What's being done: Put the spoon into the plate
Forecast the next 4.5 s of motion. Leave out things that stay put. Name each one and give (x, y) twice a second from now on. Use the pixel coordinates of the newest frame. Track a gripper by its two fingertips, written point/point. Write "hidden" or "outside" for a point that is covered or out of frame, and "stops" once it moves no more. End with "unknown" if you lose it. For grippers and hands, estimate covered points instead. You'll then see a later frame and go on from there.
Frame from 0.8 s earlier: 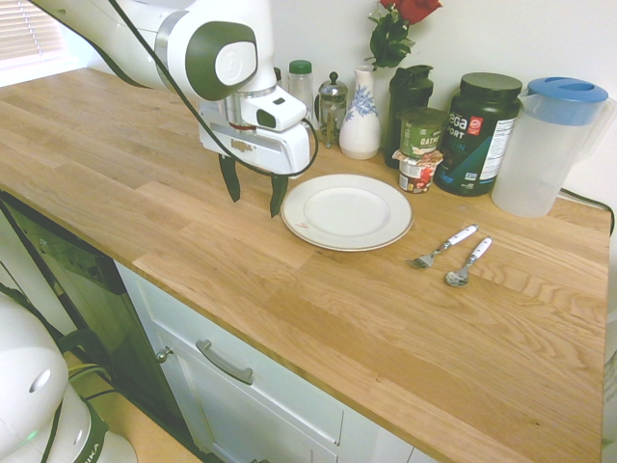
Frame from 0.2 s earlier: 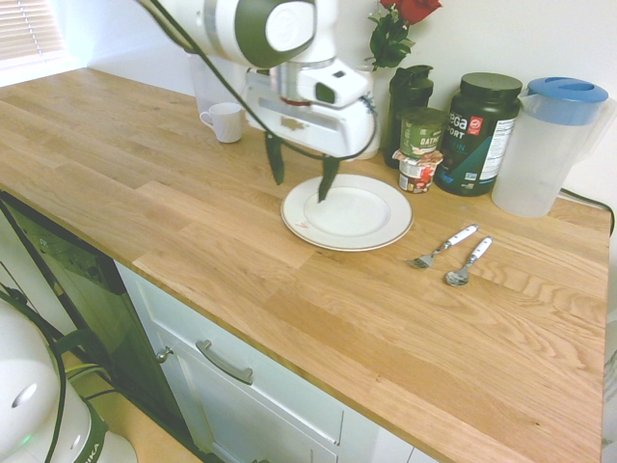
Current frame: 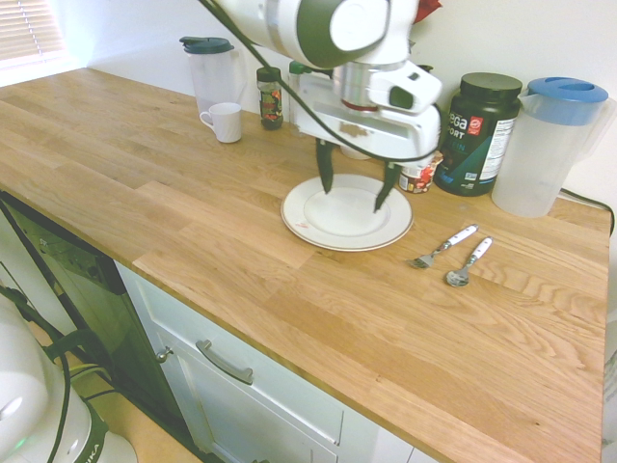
spoon with white handle: (468, 263) (468, 263) (468, 263) (468, 263) (469, 265) (474, 269) (479, 265) (469, 246) (400, 183) (351, 183)
robot gripper: (327, 194)/(375, 212) (405, 234)/(456, 258) (456, 254)/(507, 281) (463, 250)/(506, 274) (468, 254)/(500, 272) (477, 261)/(492, 269) (484, 257)/(493, 262) (475, 236)/(485, 241) (406, 174)/(415, 178) (357, 173)/(366, 176)

